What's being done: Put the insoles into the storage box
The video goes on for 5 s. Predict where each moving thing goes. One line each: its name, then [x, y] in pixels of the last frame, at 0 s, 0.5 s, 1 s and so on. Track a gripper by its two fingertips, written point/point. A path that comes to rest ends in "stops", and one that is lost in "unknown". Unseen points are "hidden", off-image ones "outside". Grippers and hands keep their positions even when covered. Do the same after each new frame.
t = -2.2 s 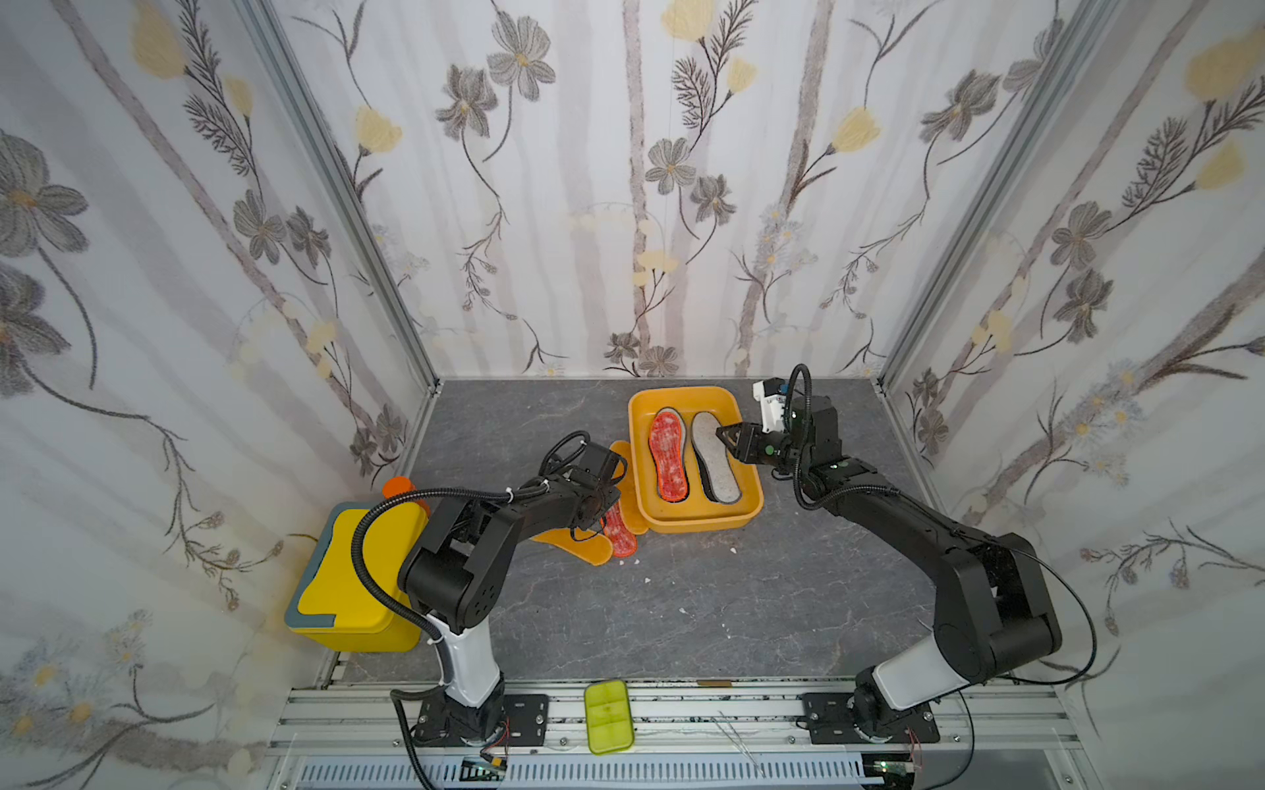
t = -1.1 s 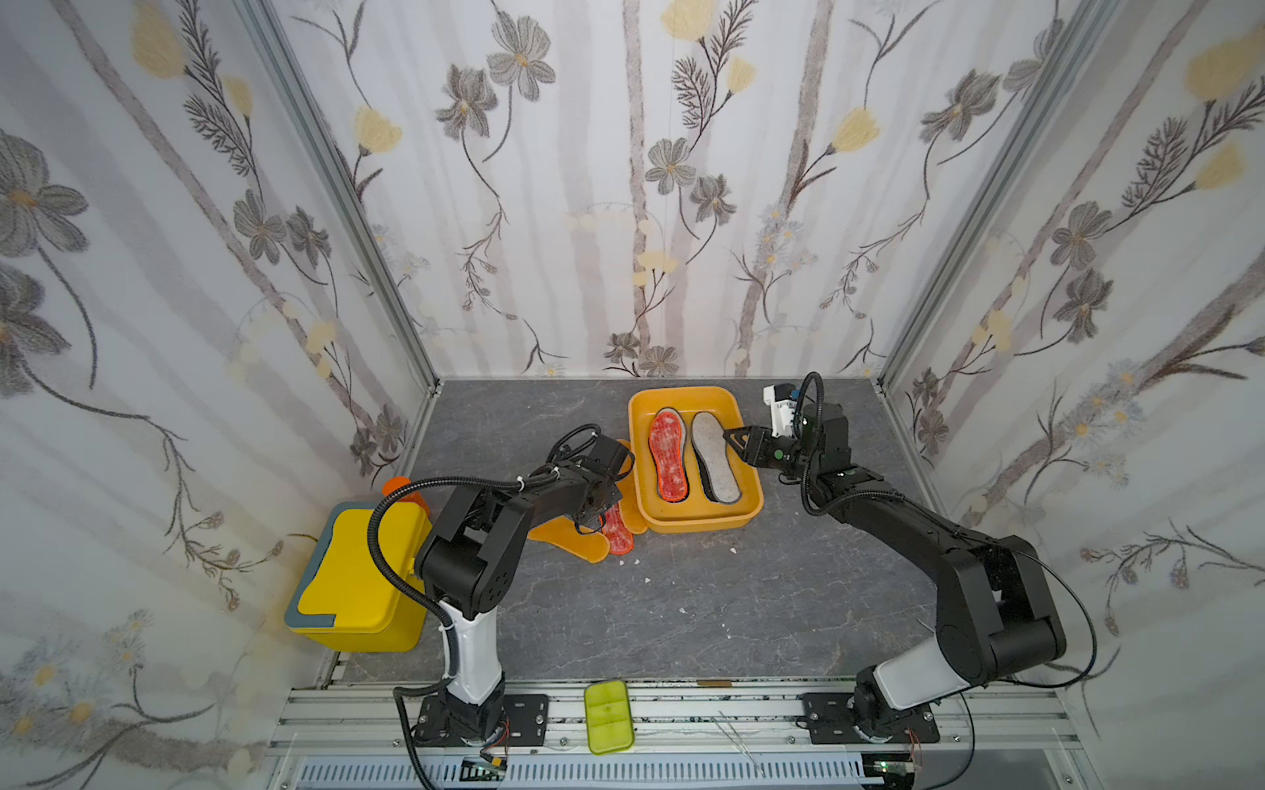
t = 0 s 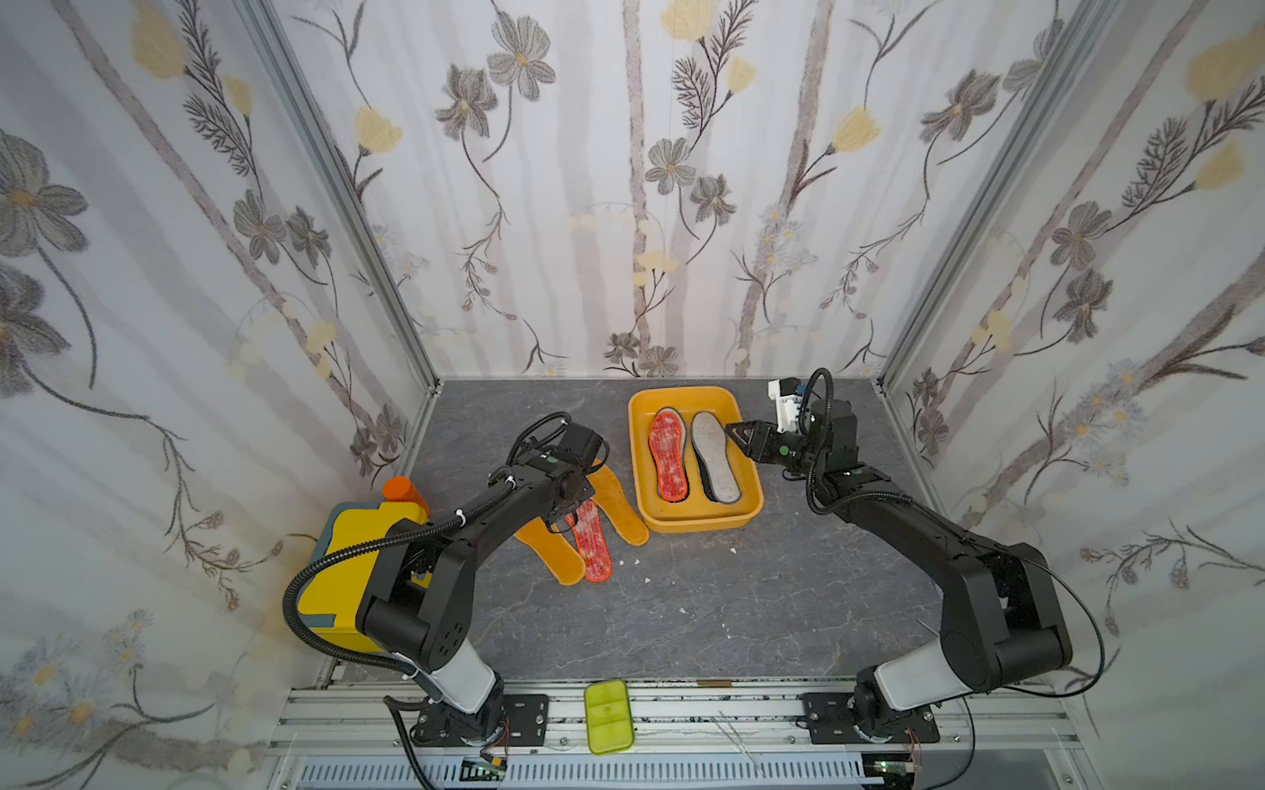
red patterned insole: [589, 537] [589, 537] [588, 536] [583, 533] [587, 527] [613, 493] [640, 460] [659, 441] [667, 444] [670, 444] [706, 435]
robot's left gripper: [564, 502]/[566, 501] [565, 532]/[586, 520] [577, 534]/[592, 526] [582, 529]/[585, 528] [580, 507]/[582, 505] [569, 485]/[571, 484] [624, 453]/[625, 451] [668, 450]/[669, 449] [670, 449]/[672, 448] [659, 454]/[677, 445] [611, 463]/[648, 442]
robot's right gripper: [726, 428]/[736, 429] [725, 431]/[736, 433] [725, 434]/[736, 436] [725, 434]/[736, 436] [725, 434]/[737, 436] [720, 429]/[731, 431] [690, 425]/[699, 426] [676, 430]/[684, 431] [675, 434]/[679, 435] [678, 433]/[679, 433] [714, 410]/[714, 410]

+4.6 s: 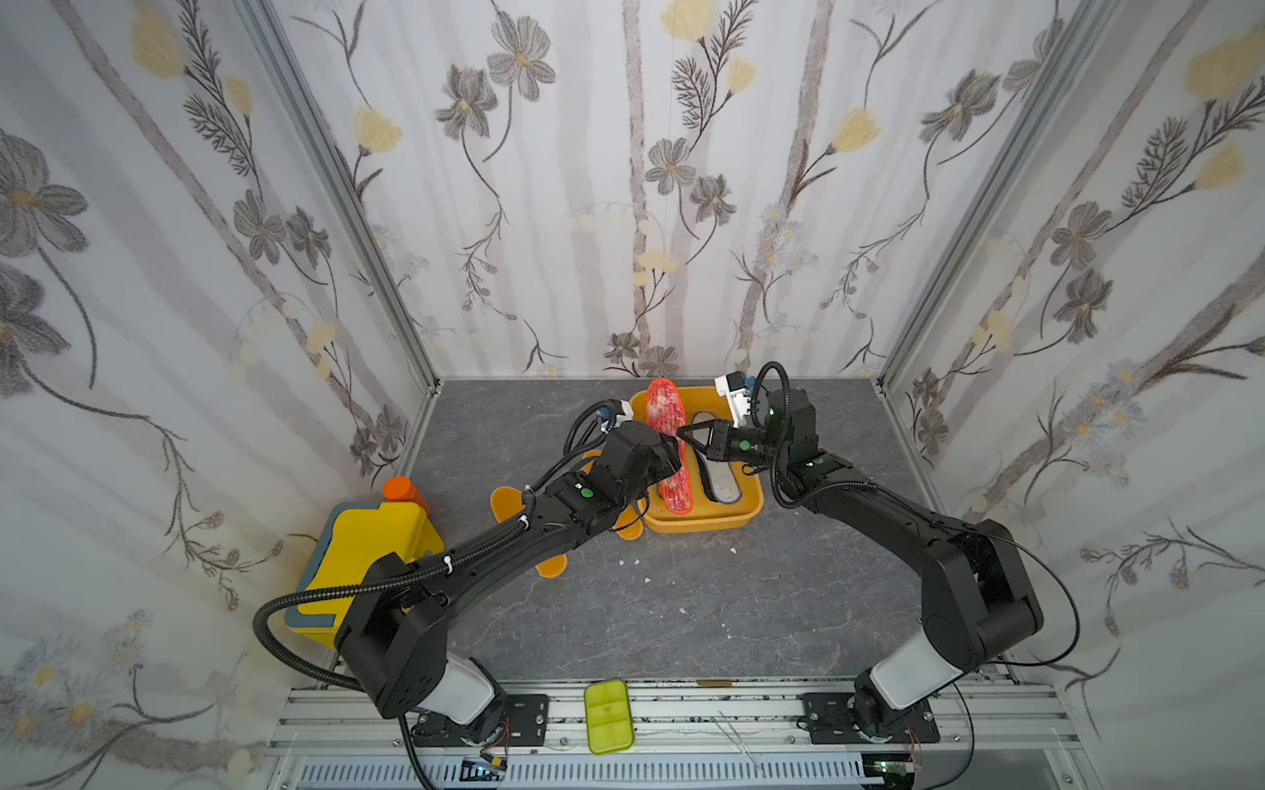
red patterned insole: [670, 444] [715, 433] [718, 456] [714, 452] stops
robot's left gripper: [653, 454]/[676, 442] [597, 467]/[636, 444] [571, 481]/[611, 453] [566, 483]/[606, 455] [564, 487]/[604, 458] stops
robot's right gripper: [679, 432]/[680, 432] [721, 416]/[721, 416] [721, 438]/[721, 438] [718, 434]/[719, 435] stops

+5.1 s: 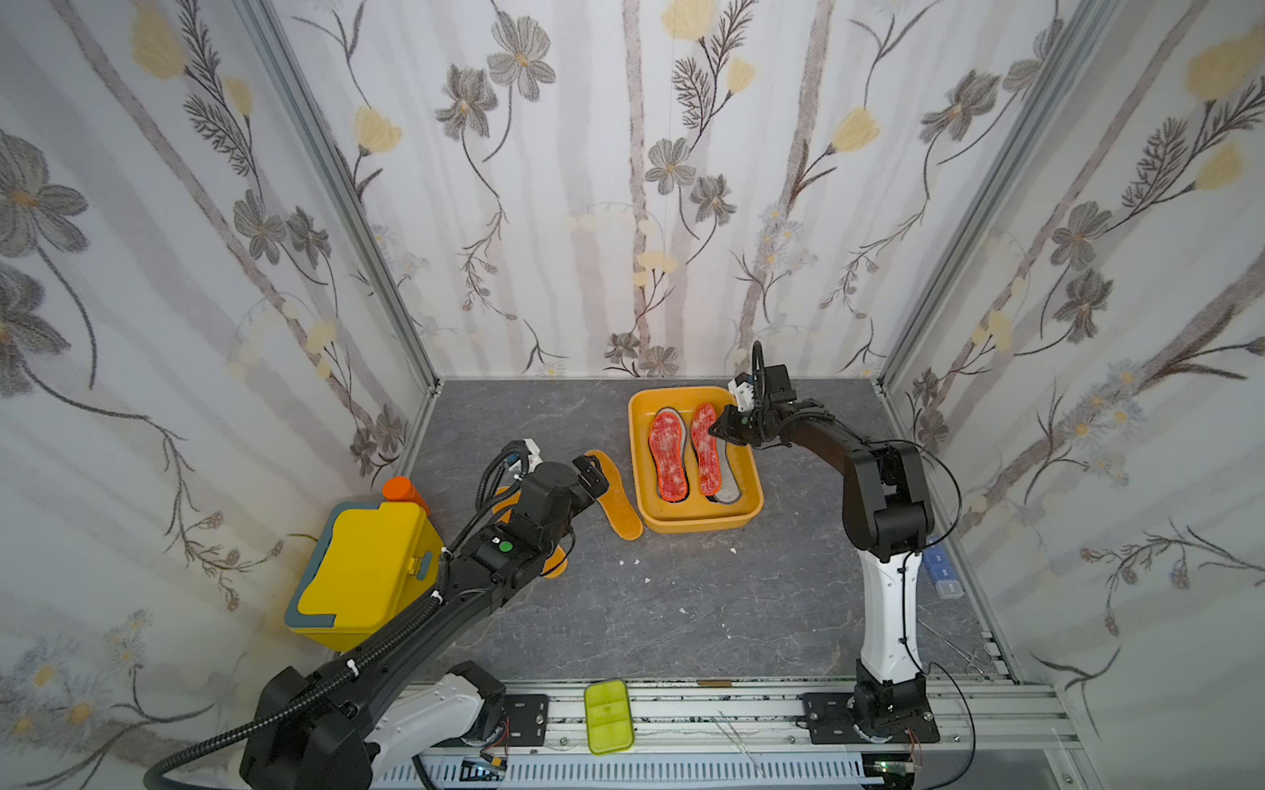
orange insole: [613, 496] [613, 496] [613, 496] [613, 496] [613, 496] [612, 496] [604, 496] [597, 495] [594, 486] [598, 463] [621, 443]
robot's left gripper: [557, 490]/[596, 460] [556, 491]/[595, 461] [557, 495]/[596, 465] [574, 511]/[613, 482] [586, 520]/[621, 498] [584, 518]/[616, 503] [576, 515]/[596, 508] [583, 512]/[590, 510] [581, 511]/[583, 511] [578, 456]/[580, 455] [625, 451]/[627, 451]
robot's right gripper: [710, 430]/[714, 432] [709, 427]/[719, 431] [713, 416]/[728, 421] [718, 399]/[733, 402] [724, 417]/[739, 419] [726, 423]/[740, 426] [728, 426]/[742, 429] [731, 421]/[744, 424] [731, 421]/[744, 424] [729, 420]/[742, 423] [687, 420]/[698, 422]

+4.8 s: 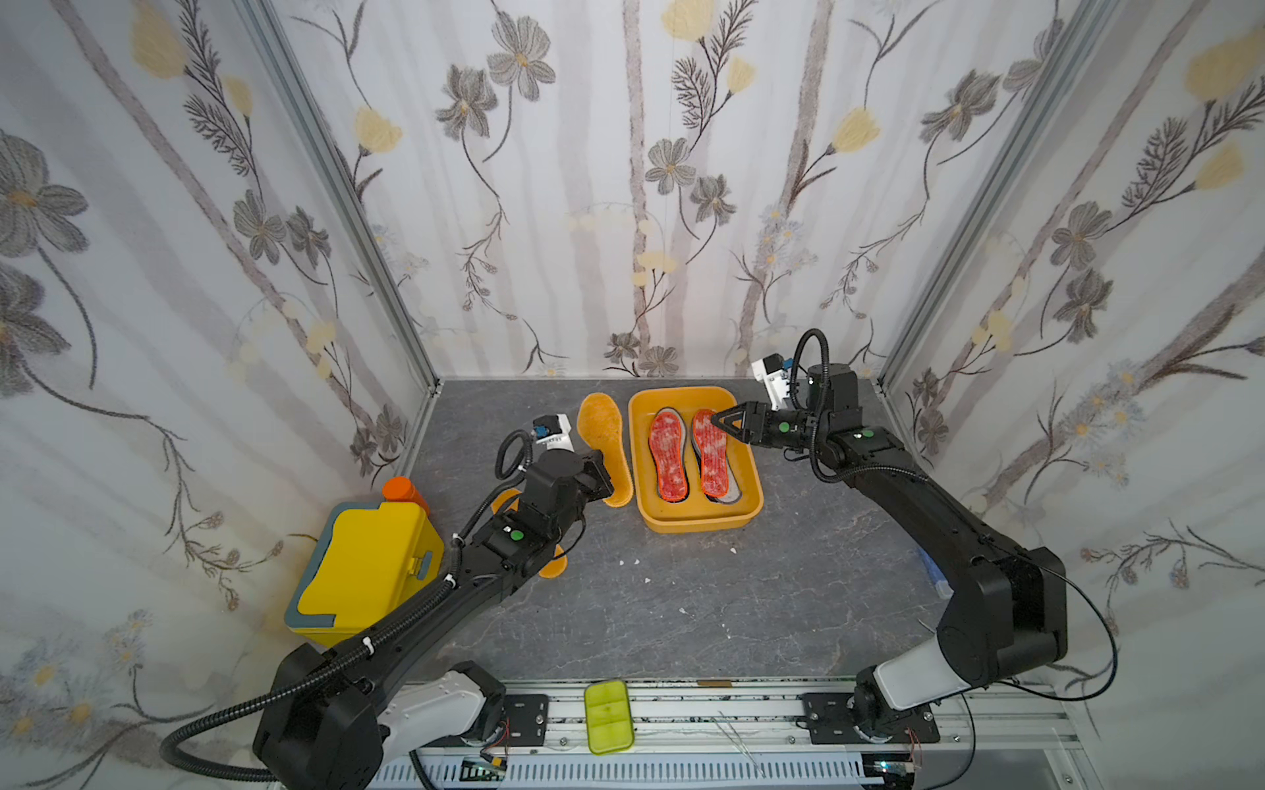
orange insole: [605, 446] [646, 438] [660, 435] [653, 433] [653, 431] [654, 427] [668, 425] [674, 441] [668, 444] stops
robot's left gripper: [600, 455]/[601, 454] [647, 452]/[649, 452] [651, 449]/[653, 449] [647, 445]/[649, 445] [647, 447]/[649, 447] [634, 447]/[656, 446] [579, 465]/[628, 456] [536, 498]/[581, 481] [546, 495]/[592, 479] [557, 490]/[603, 476] [561, 485]/[606, 471]
robot's right gripper: [712, 419]/[723, 422] [675, 422]/[685, 424] [670, 425]/[678, 427] [665, 429]/[673, 431] [660, 429]/[665, 430] [662, 429]/[663, 429] [678, 419]/[679, 419] [679, 436]/[679, 436] [672, 436]/[672, 436] [672, 441]/[672, 441] [677, 446]/[677, 446]

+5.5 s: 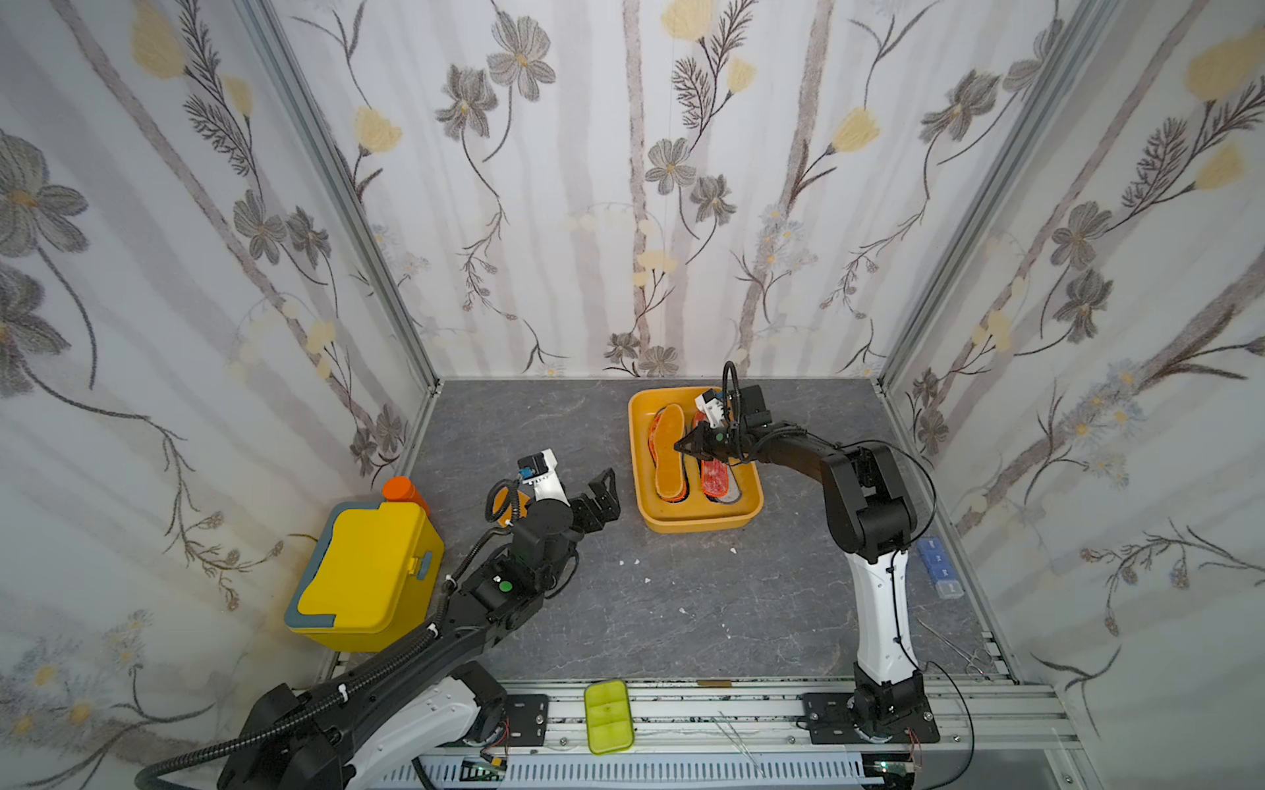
orange insole: [528, 531] [528, 531] [528, 531] [528, 531] [528, 531] [528, 531] [533, 526] [540, 519] [546, 513] stops
robot's left gripper: [565, 485]/[611, 472] [573, 483]/[619, 470] [575, 484]/[620, 471] [541, 504]/[583, 476] [515, 559]/[549, 524] [523, 553]/[545, 534] [524, 551]/[537, 541] [534, 543]/[538, 540] [539, 538]/[549, 529] [536, 548]/[553, 535] [540, 540]/[557, 523]
robot's right gripper: [676, 446]/[677, 446] [677, 450]/[677, 450] [676, 449]/[685, 453] [680, 433]/[696, 439] [693, 425]/[710, 429] stops

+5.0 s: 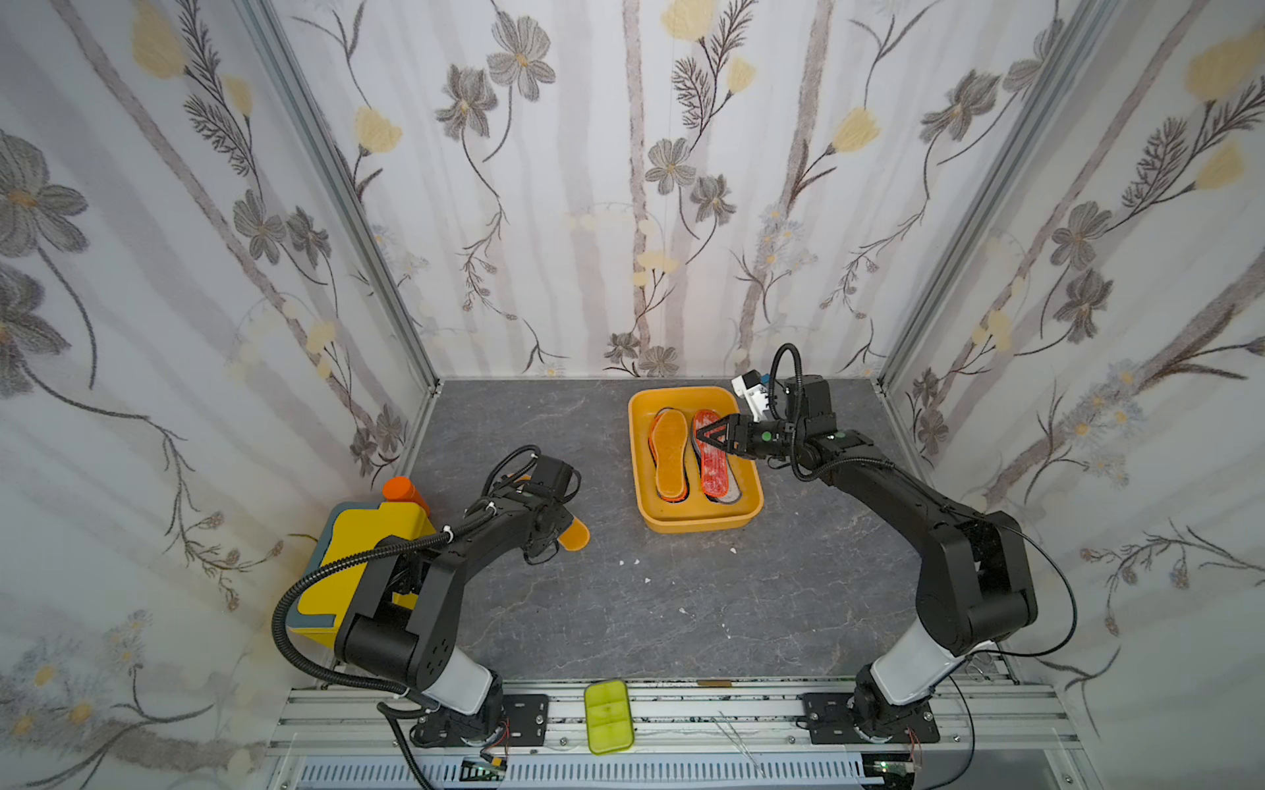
orange insole: [547, 510] [543, 512] [538, 514] [536, 519] [543, 501] [576, 448] [633, 435] [654, 435] [656, 438] [658, 435] [698, 423]
robot's left gripper: [540, 540]/[557, 523] [548, 543]/[567, 527] [551, 545]/[562, 536] [552, 540]/[554, 538] [563, 521]/[565, 520] [592, 473]/[594, 472] [638, 470]/[640, 470] [652, 471]/[655, 472] [653, 473]/[655, 474] [622, 462]/[672, 472] [584, 474]/[636, 479]
robot's right gripper: [697, 434]/[709, 438] [701, 439]/[712, 444] [703, 442]/[712, 447] [709, 440]/[717, 446] [710, 440]/[718, 446] [702, 435]/[710, 440] [682, 424]/[689, 429] [672, 420]/[679, 424] [667, 424]/[670, 425] [669, 424]/[669, 424] [717, 417]/[718, 417]

